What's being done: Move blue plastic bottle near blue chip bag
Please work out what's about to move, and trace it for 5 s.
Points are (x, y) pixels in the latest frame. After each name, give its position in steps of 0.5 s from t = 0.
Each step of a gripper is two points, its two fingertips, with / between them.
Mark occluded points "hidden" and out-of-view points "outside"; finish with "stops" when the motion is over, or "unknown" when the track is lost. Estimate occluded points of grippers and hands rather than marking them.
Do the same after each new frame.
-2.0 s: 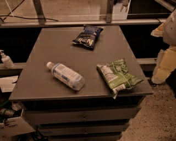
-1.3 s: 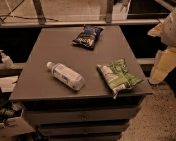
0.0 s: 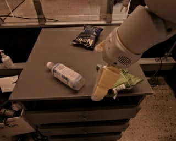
clear plastic bottle with blue label: (67, 76) (67, 76) (67, 76) (67, 76) (66, 76) (67, 75) (67, 72) (66, 75) stops
robot gripper: (95, 99)/(95, 48) (81, 105)/(80, 55) (73, 103)/(72, 58) (68, 101)/(68, 59) (65, 93)/(65, 63) (66, 81)/(66, 65) (72, 67)/(70, 64) (84, 55)/(82, 53) (86, 54)/(83, 52) (85, 57)/(83, 53) (84, 61)/(83, 54)

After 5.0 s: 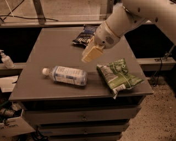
clear plastic bottle with blue label: (67, 75) (66, 75) (66, 75) (66, 75) (66, 75) (66, 75) (66, 75) (67, 73) (69, 69) (75, 52) (77, 47)
robot gripper: (84, 61)/(83, 54) (86, 73)/(86, 47) (88, 83)/(89, 44) (81, 91)/(84, 51) (78, 94)/(83, 55) (77, 92)/(82, 60) (77, 86)/(78, 69) (78, 84)/(80, 68) (80, 79)/(82, 64) (85, 64)/(88, 48) (88, 58)/(92, 42)

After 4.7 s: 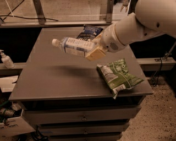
clear plastic bottle with blue label: (77, 47) (77, 46) (81, 46) (92, 45) (99, 44) (102, 43) (101, 44) (97, 46) (94, 46) stops
robot gripper: (88, 59)/(91, 42) (88, 58)/(92, 42) (91, 57)/(94, 41) (102, 54)/(105, 40) (108, 52)/(110, 39) (111, 51)/(113, 38) (109, 53)/(112, 40) (106, 55)/(108, 42) (103, 56)/(106, 42) (102, 56)/(106, 43) (101, 59)/(107, 40)

